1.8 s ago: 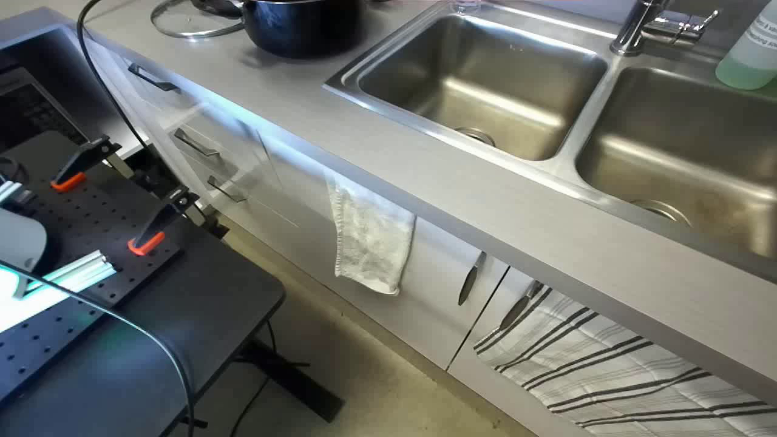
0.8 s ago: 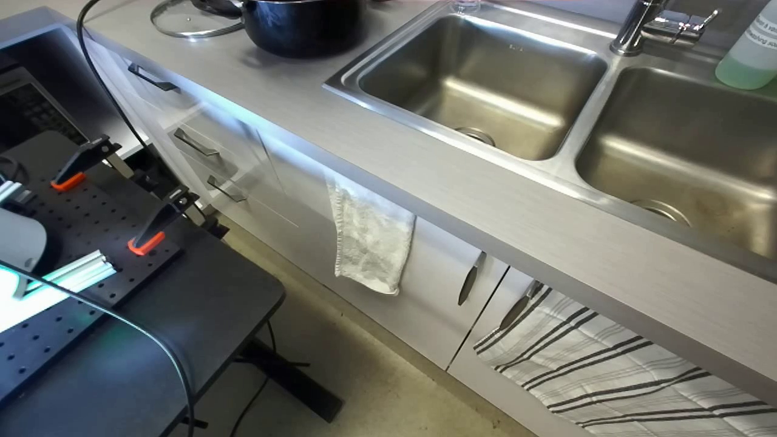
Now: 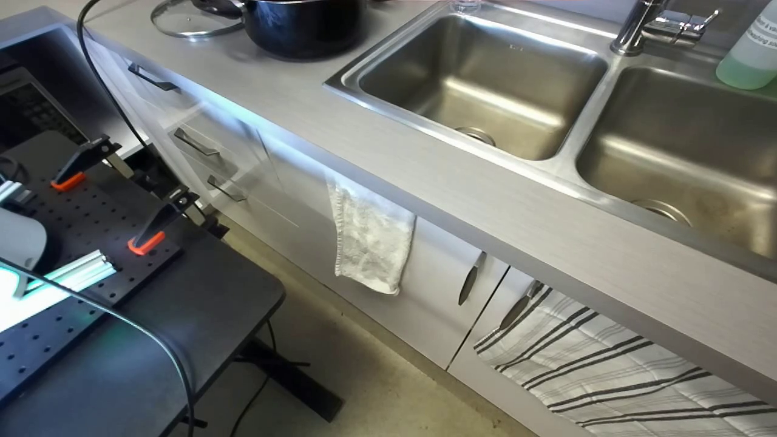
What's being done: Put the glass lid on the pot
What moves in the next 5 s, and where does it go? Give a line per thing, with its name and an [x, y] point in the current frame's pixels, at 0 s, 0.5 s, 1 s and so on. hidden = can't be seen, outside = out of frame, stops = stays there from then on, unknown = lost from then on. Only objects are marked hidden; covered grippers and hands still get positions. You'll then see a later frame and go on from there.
glass lid with metal rim: [200, 15] [200, 15] [200, 15] [200, 15] [200, 15] [200, 14] [197, 14] [191, 13] [148, 3] hidden hidden

